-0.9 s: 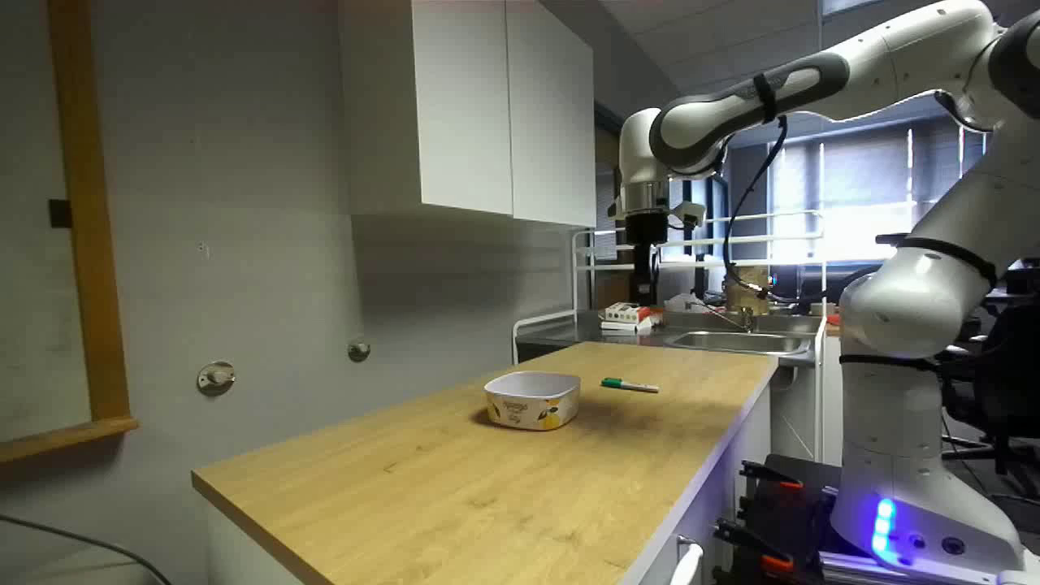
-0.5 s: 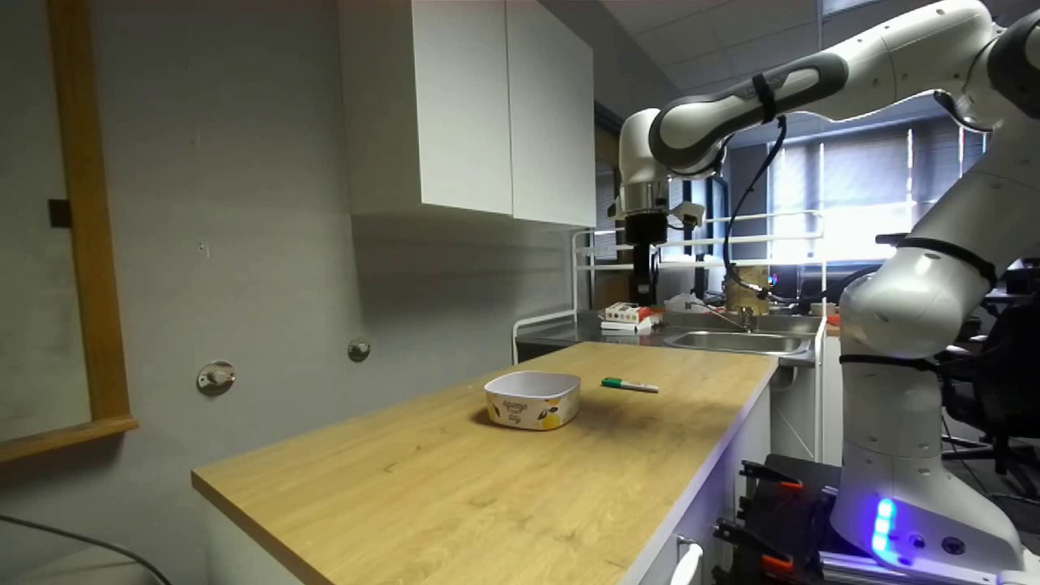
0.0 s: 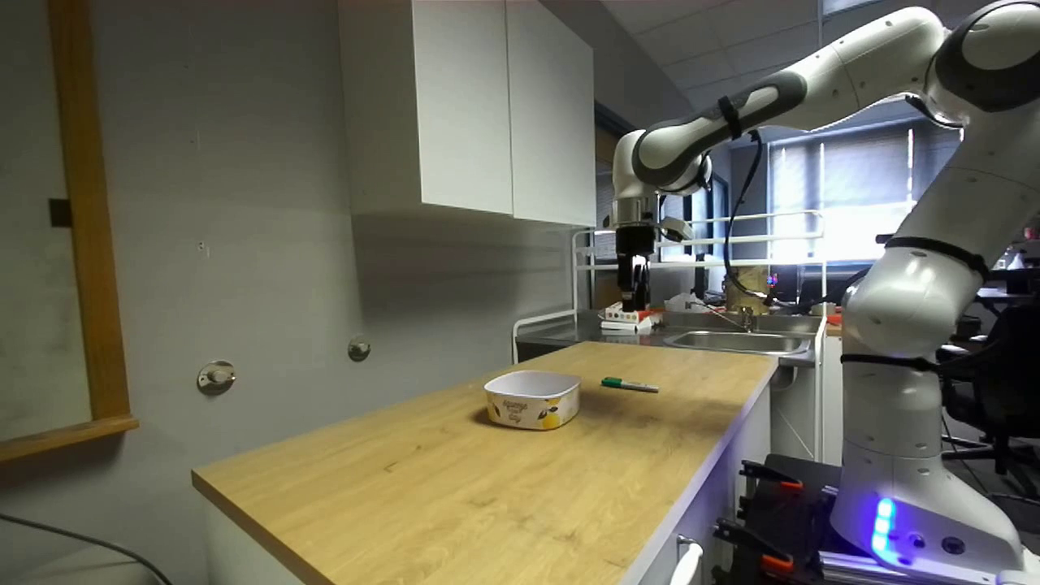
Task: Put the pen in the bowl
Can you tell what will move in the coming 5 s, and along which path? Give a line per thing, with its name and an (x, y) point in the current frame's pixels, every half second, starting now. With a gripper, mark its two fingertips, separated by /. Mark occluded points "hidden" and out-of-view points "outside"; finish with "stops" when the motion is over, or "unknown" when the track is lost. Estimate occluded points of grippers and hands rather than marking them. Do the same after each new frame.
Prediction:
green-capped marker pen: (629, 385) (629, 385) (629, 385) (629, 385) (629, 385) (631, 385) (635, 384) (638, 379) (622, 356) (591, 324) (561, 319)
gripper: (638, 311)/(624, 311) (645, 333)/(630, 332) (641, 351)/(626, 352) (628, 366)/(613, 369) (631, 376)/(615, 380) (634, 383)/(618, 386) (631, 384)/(623, 386) (629, 383)/(625, 384) (616, 358)/(611, 359) (581, 310)/(574, 311) (550, 298)/(541, 298)

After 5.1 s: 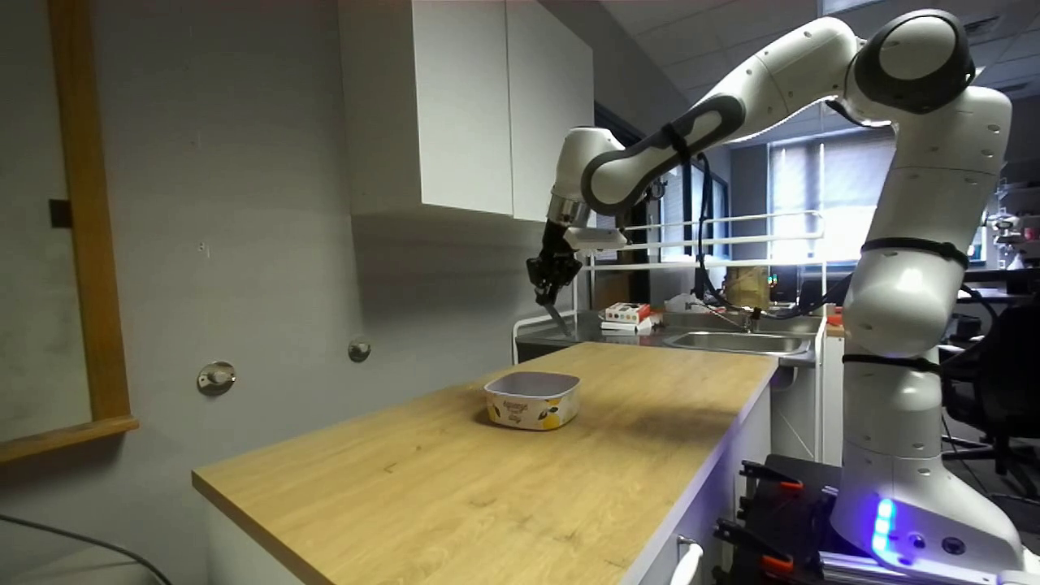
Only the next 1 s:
green-capped marker pen: (557, 318) (551, 338) (548, 367)
gripper: (547, 299)/(538, 299) (539, 320)/(530, 321) (535, 349)/(526, 351)

